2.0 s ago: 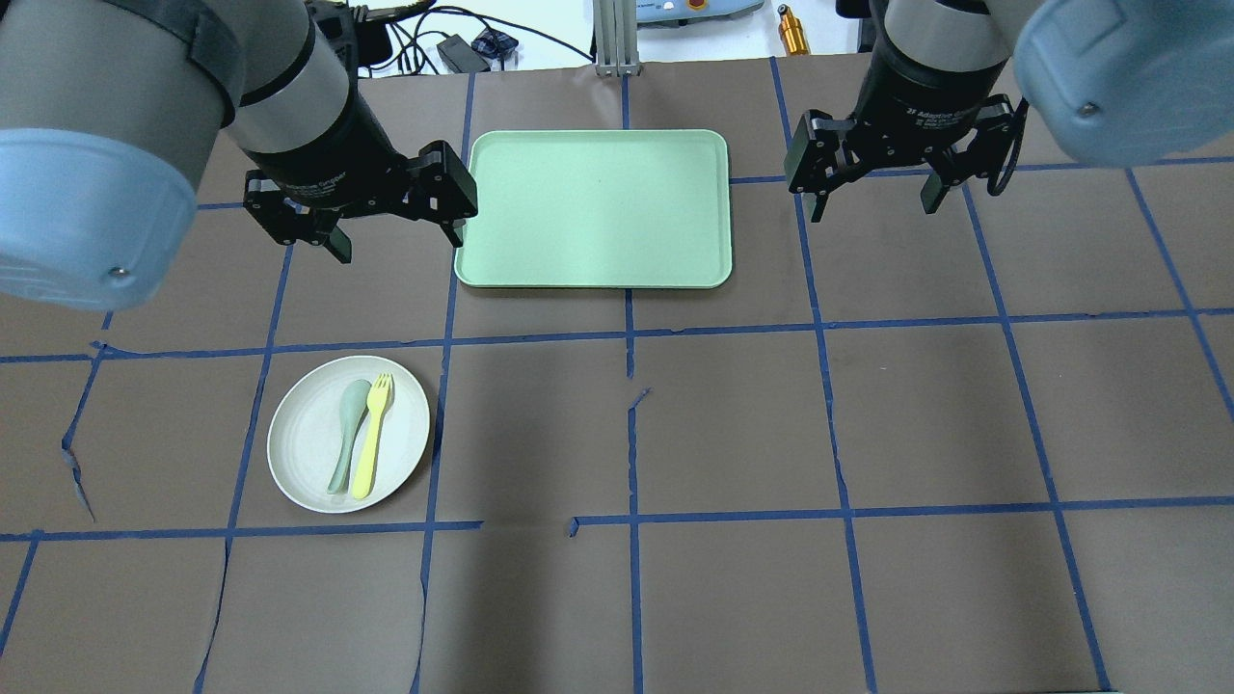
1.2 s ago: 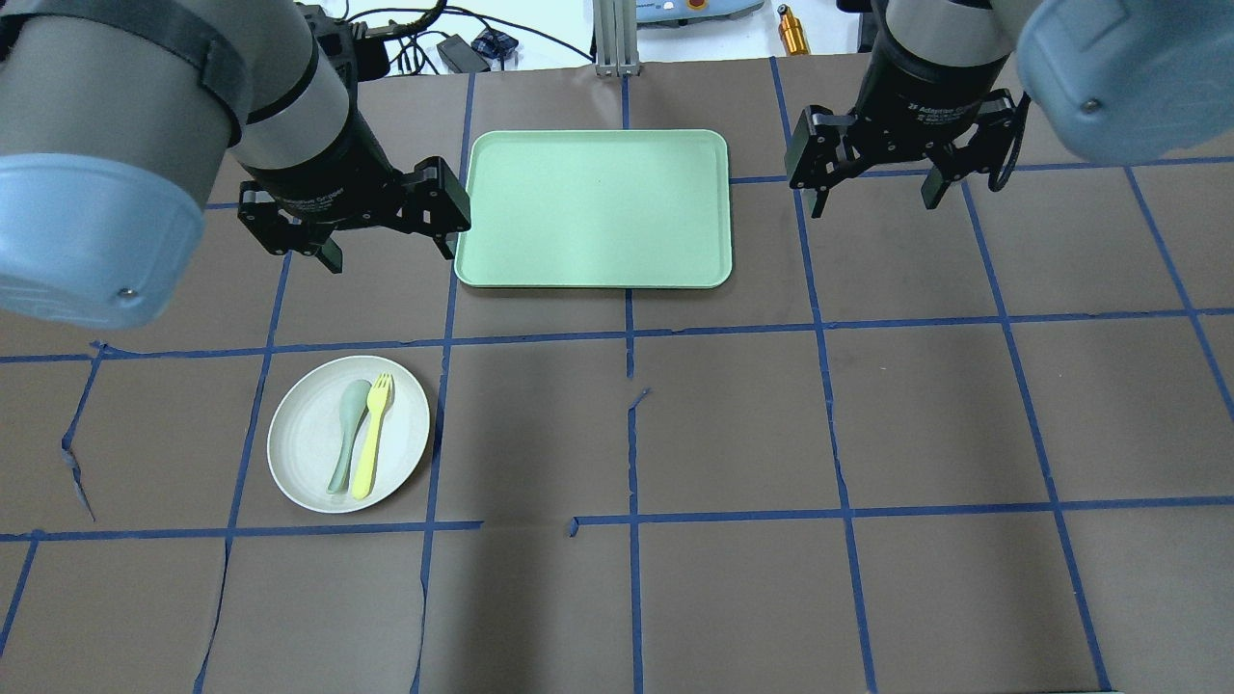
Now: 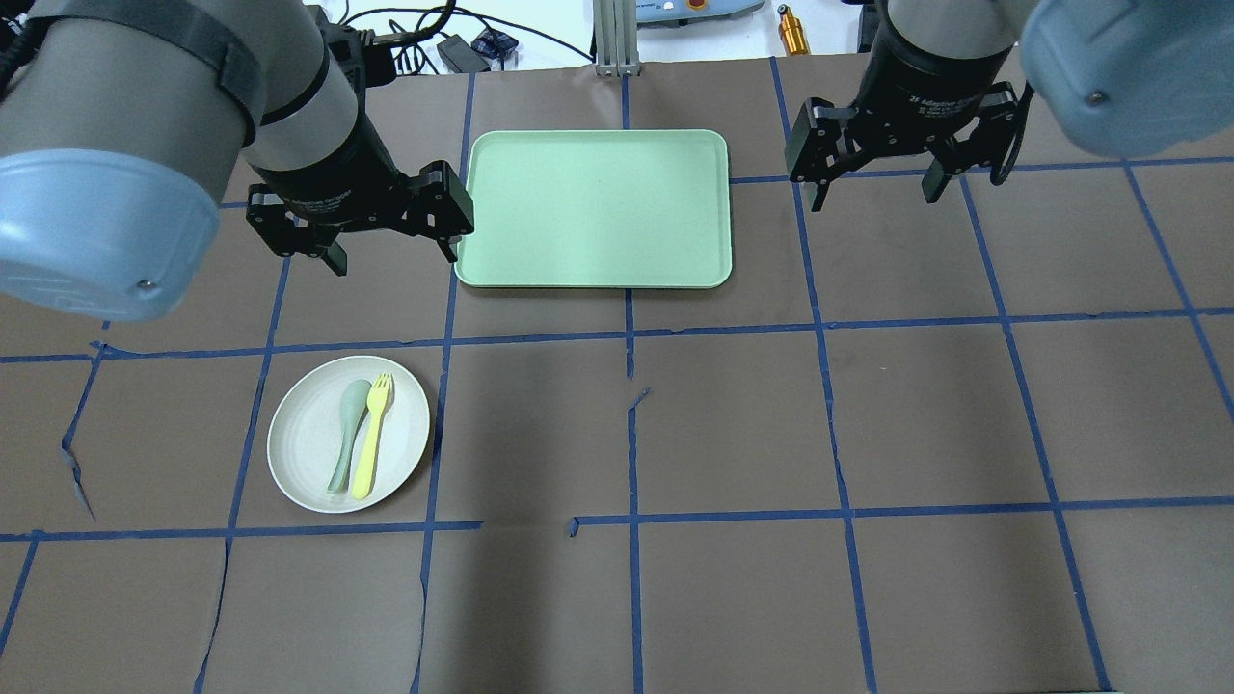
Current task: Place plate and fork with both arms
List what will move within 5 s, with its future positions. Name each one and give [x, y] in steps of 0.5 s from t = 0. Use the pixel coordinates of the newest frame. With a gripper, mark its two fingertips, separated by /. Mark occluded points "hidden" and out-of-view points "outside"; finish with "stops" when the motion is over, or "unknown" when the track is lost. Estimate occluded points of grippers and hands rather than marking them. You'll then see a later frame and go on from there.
white round plate: [349, 434] [349, 434] [349, 434] [349, 434] [349, 434] [356, 428] [366, 418] [402, 368] [483, 245] [551, 184] [585, 187]
yellow plastic fork: [372, 436] [372, 436] [372, 436] [372, 436] [372, 436] [378, 430] [386, 420] [420, 371] [498, 250] [564, 189] [597, 189]
pale green spoon: [349, 432] [349, 432] [349, 432] [349, 432] [349, 432] [354, 428] [362, 423] [396, 377] [476, 259] [542, 198] [572, 200]
robot's left gripper: [348, 266]/[448, 252] [348, 267]/[447, 253] [346, 270]/[446, 257] [315, 319]/[403, 310] [241, 395]/[308, 384] [252, 430]/[304, 418] [275, 432]/[291, 429] [328, 375]/[331, 375] [408, 250]/[411, 249] [492, 189]/[495, 187] [501, 187]/[523, 180]

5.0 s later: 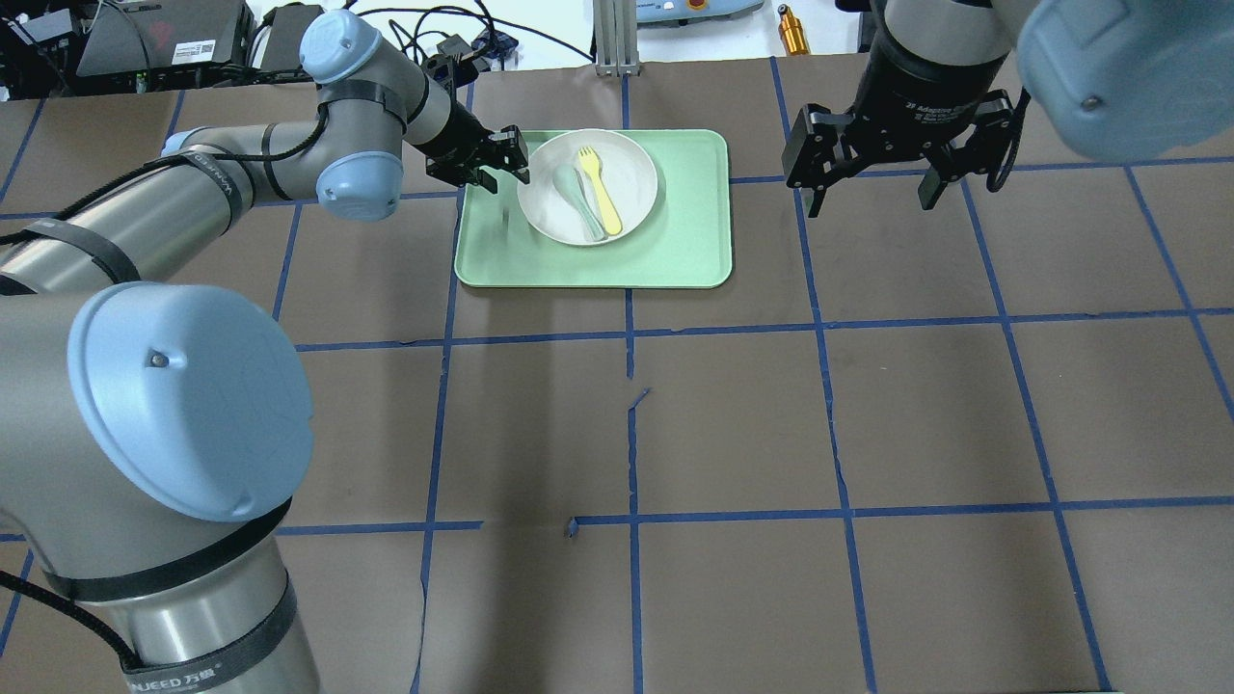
robot's left gripper: [496, 186]/[521, 178] [408, 182]/[471, 166] [322, 207]/[408, 194] [312, 293]/[409, 277] [314, 306]/[411, 291] [316, 305]/[413, 290] stops
robot's right gripper: [815, 207]/[920, 201] [815, 208]/[919, 201] [814, 209]/[918, 203] [787, 196]/[887, 188] [641, 144]/[722, 138] [593, 138]/[658, 133] [593, 169]/[646, 155] [603, 179]/[637, 169] [602, 179]/[631, 171] [601, 188]/[630, 180] [597, 196]/[623, 189]

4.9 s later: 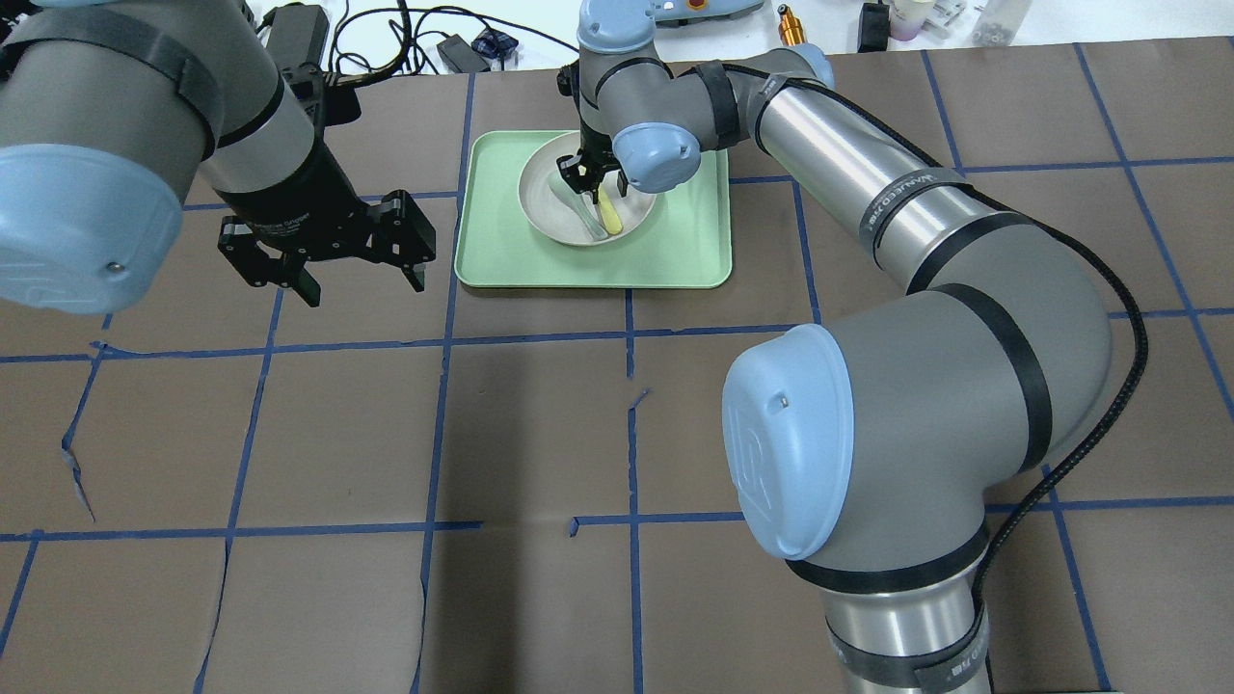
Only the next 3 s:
yellow plastic fork: [600, 189] [599, 191] [618, 188] [665, 183] [687, 187] [687, 197] [688, 207]
robot's right gripper: [598, 194]/[626, 187] [597, 201]/[620, 195] [605, 191]/[617, 187] [659, 165]/[672, 163] [688, 212]/[701, 213] [683, 192]/[728, 192] [753, 165]/[842, 164]

